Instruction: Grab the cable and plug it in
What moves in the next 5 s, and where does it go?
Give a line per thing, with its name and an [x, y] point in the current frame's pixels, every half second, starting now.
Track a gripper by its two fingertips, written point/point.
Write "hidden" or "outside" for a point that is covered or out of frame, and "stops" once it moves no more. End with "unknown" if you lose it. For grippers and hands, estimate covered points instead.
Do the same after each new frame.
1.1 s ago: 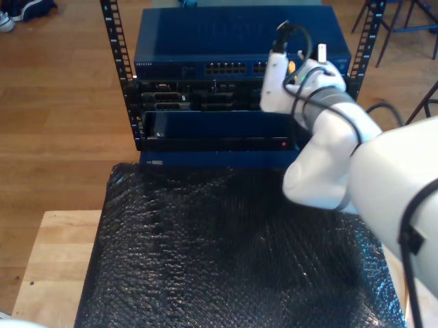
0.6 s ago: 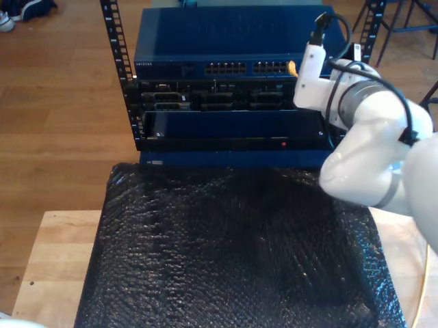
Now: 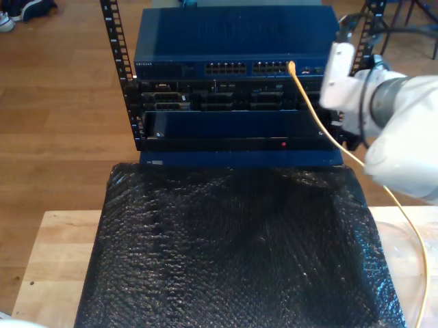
robot's right gripper: [345, 125]/[354, 86] [406, 141]/[405, 100] outside outside outside outside outside outside outside stops

